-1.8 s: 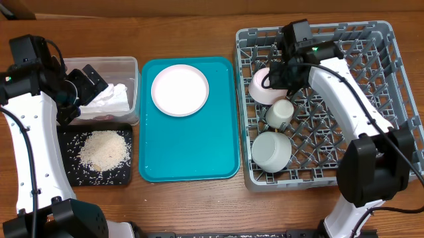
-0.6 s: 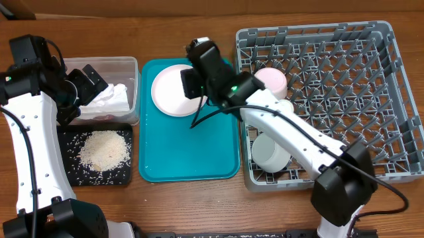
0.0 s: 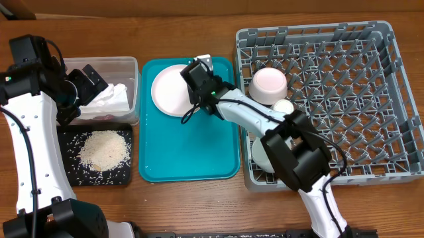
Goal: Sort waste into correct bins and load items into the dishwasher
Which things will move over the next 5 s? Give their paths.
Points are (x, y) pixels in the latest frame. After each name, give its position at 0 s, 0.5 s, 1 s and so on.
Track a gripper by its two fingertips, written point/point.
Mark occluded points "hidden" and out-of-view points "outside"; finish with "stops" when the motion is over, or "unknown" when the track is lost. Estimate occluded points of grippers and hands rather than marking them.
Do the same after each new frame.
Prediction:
pink plate: (180, 90) (186, 82) (192, 75) (218, 59) (300, 35) (340, 43) (323, 58) (312, 62) (313, 63) (313, 68) (313, 68)
robot's right gripper: (196, 86)/(210, 84) (202, 92)/(209, 90) (206, 90)/(206, 90) (258, 48)/(258, 48) (342, 46)/(342, 46) (359, 55)/(360, 55) (342, 63)/(342, 63) (327, 64)/(329, 64) (315, 59)/(343, 56) (232, 77)/(263, 65) (217, 87)/(247, 72)

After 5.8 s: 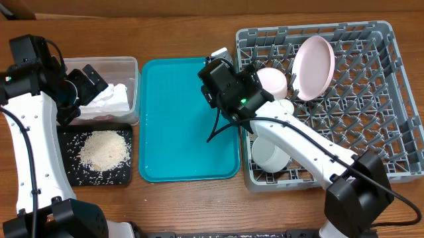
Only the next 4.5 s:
robot's right gripper: (216, 87)/(246, 73) (220, 69)/(259, 54) (333, 127)/(386, 106) (341, 176)/(388, 153) (298, 152)/(336, 138) (294, 136)/(323, 129) (294, 138)/(323, 134) stops

